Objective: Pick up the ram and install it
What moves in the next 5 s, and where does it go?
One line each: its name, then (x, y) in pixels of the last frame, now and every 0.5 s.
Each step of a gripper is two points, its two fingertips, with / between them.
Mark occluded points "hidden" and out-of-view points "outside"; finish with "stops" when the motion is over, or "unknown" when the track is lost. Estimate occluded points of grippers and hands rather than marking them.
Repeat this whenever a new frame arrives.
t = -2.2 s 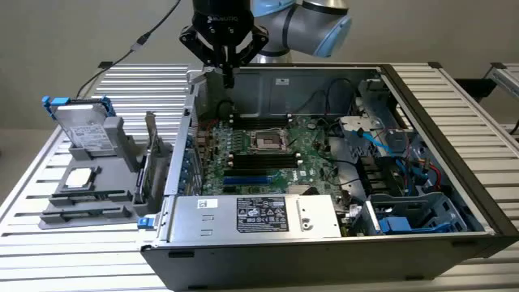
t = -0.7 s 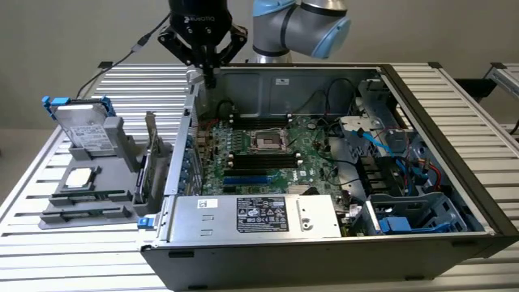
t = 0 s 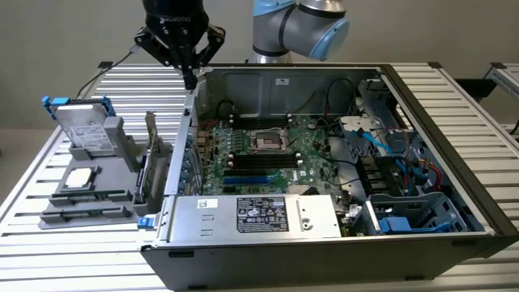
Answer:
gripper: (194, 85)/(194, 85) (180, 87)/(180, 87) (167, 91)/(167, 91) (153, 95)/(153, 95) (140, 99)/(140, 99) (129, 103)/(129, 103) (120, 108)/(120, 108) (110, 113)/(110, 113) (100, 118)/(100, 118) (90, 124)/(90, 124) (81, 129)/(80, 129)

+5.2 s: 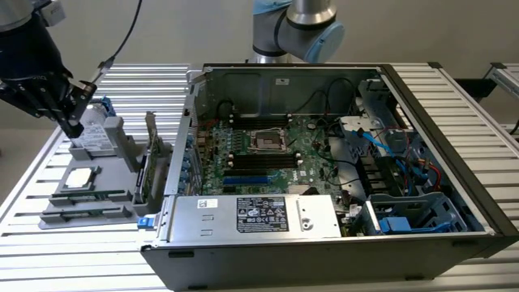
gripper: (77, 132)/(77, 132) (71, 138)/(71, 138) (67, 143)/(67, 143) stops

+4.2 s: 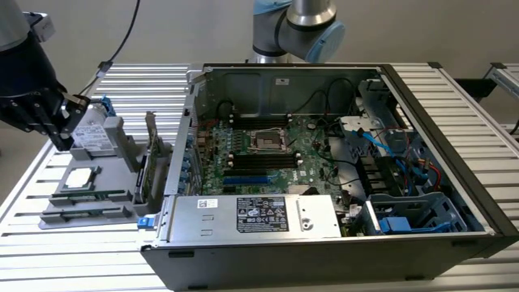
gripper: (66, 145)/(66, 145) (66, 146)/(66, 146) (67, 147)/(67, 147) (67, 148)/(67, 148) (68, 150)/(67, 150) (68, 152)/(67, 152) (68, 154)/(68, 154) (68, 156)/(68, 156) (68, 158)/(68, 158) stops

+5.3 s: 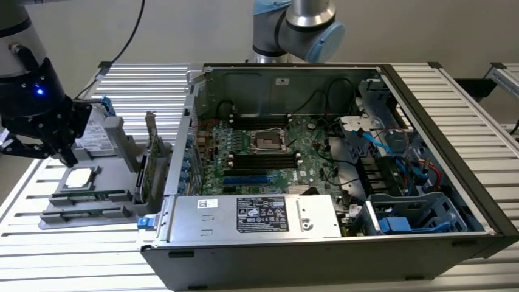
gripper: (69, 162)/(69, 162) (70, 164)/(70, 164) (71, 166)/(71, 166) (71, 168)/(71, 168) (72, 169)/(72, 169) (73, 170)/(72, 170) (73, 171)/(73, 171) (73, 171)/(73, 171) (73, 172)/(73, 172) (73, 171)/(73, 172) (75, 167)/(71, 177)

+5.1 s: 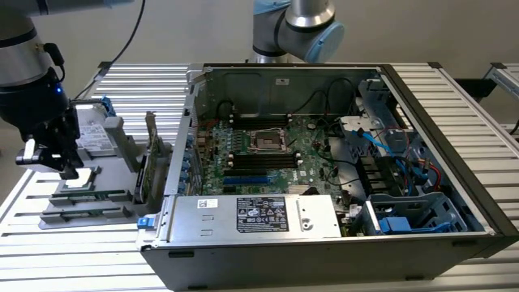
gripper: (75, 167)/(71, 177) (74, 171)/(70, 181) (73, 177)/(69, 187) (72, 183)/(67, 193) (72, 187)/(67, 198) (73, 190)/(70, 201) (75, 194)/(72, 204) (77, 197)/(74, 207) (79, 200)/(76, 210) (81, 203)/(78, 213) (83, 206)/(80, 215)

